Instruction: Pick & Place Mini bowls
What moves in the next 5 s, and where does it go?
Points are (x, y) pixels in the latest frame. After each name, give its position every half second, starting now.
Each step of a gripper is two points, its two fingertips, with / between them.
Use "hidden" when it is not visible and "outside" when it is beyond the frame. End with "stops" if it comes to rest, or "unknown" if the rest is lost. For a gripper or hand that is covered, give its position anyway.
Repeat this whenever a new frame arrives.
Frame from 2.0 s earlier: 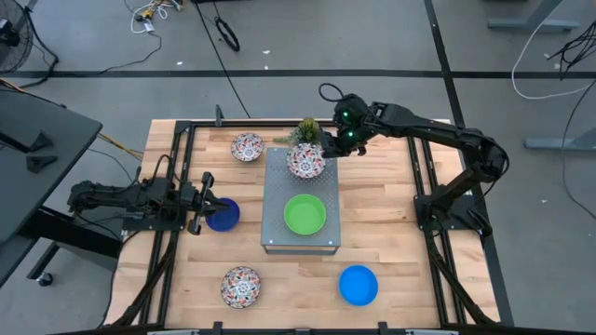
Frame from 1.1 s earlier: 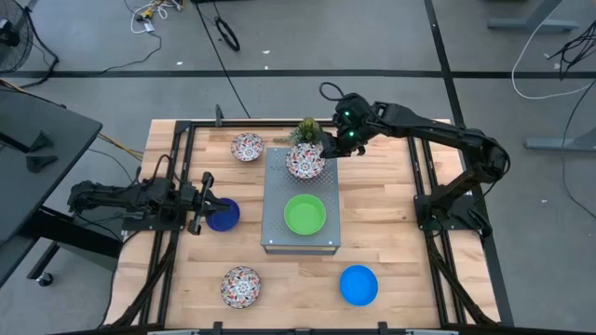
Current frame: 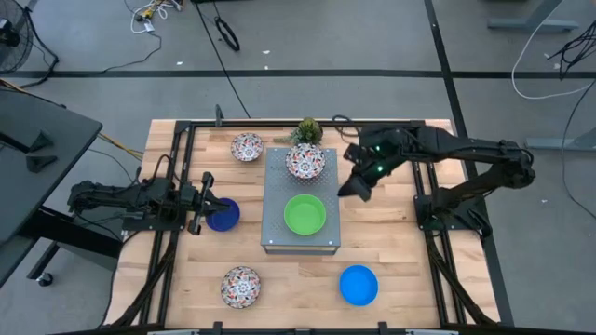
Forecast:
robot's right gripper: (339, 196)/(340, 193) (355, 223)/(355, 217) (368, 251)/(369, 244) (377, 261)/(380, 256) (371, 266)/(374, 261) (371, 272)/(374, 266) (366, 275)/(373, 263) (363, 276)/(369, 265) stops

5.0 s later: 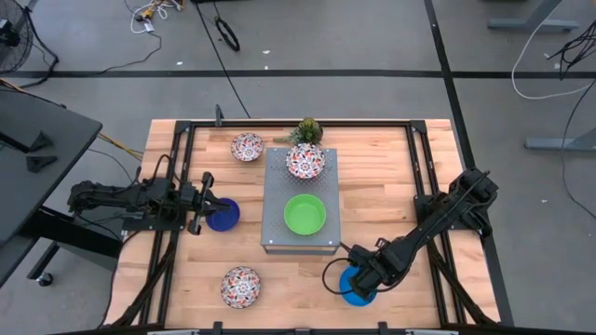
light blue bowl: (359, 286) (359, 287) (359, 288) (352, 279) (333, 254) (321, 224) (316, 216) (312, 210) (310, 205) (308, 208) (305, 209)
robot's right gripper: (365, 275)/(368, 269) (366, 272)/(366, 271) (366, 273)/(366, 272) (365, 268)/(365, 268) (345, 239)/(345, 239) (335, 204)/(335, 204) (330, 200)/(330, 200) (319, 194)/(319, 194) (324, 191)/(324, 191) (321, 195)/(321, 195) (318, 195)/(319, 195)

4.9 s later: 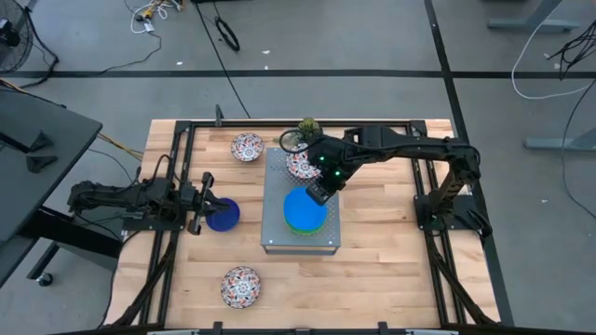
robot's right gripper: (318, 195)/(318, 195) (318, 196)/(320, 195) (319, 199)/(320, 197) (316, 197)/(319, 192) (317, 192)/(318, 185) (304, 198)/(303, 195) (310, 200)/(310, 200) (313, 201)/(313, 201) (310, 196)/(310, 196) stops

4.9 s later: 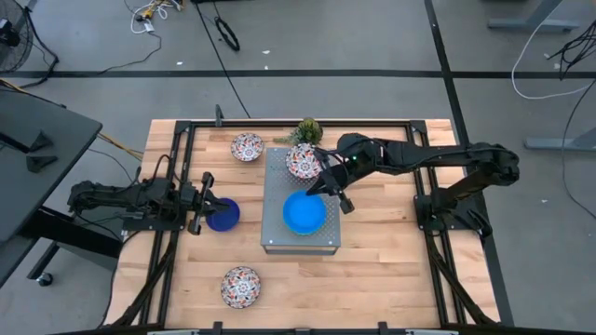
robot's right gripper: (307, 194)/(307, 194) (305, 194)/(305, 194) (305, 192)/(305, 192) (306, 196)/(306, 196) (305, 194)/(305, 194) (309, 189)/(309, 189) (322, 183)/(322, 183) (340, 178)/(340, 178) (351, 180)/(351, 180) (361, 183)/(361, 183) (369, 193)/(369, 193)

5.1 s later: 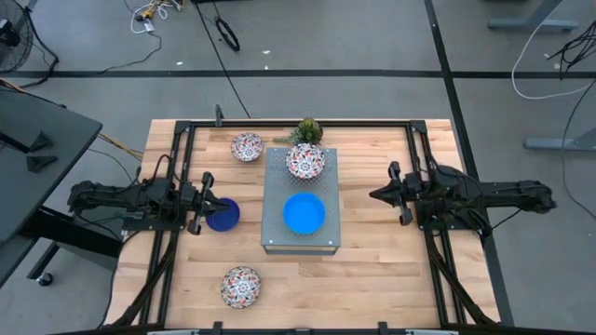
robot's left gripper: (229, 205)/(229, 207) (229, 205)/(229, 207) (230, 205)/(229, 207) (229, 205)/(229, 207) (229, 205)/(229, 207) (230, 205)/(229, 207) (230, 205)/(229, 207) (230, 205)/(229, 207) (227, 202)/(226, 204) (207, 181)/(207, 183) (215, 161)/(215, 170)

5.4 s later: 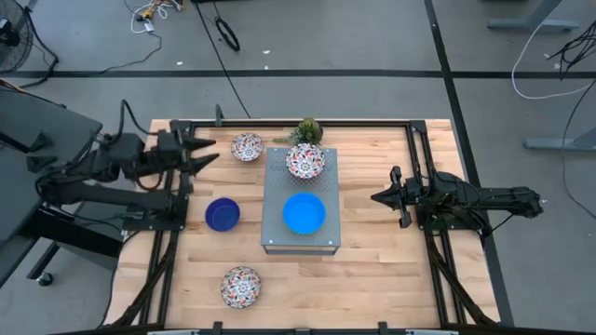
robot's left gripper: (217, 141)/(220, 153) (222, 121)/(226, 133) (221, 97)/(226, 110) (210, 69)/(216, 81) (209, 62)/(216, 74) (215, 64)/(220, 71) (218, 74)/(218, 74) (220, 94)/(220, 94) (231, 112)/(231, 112) (236, 118)/(236, 118) (238, 126)/(238, 126)

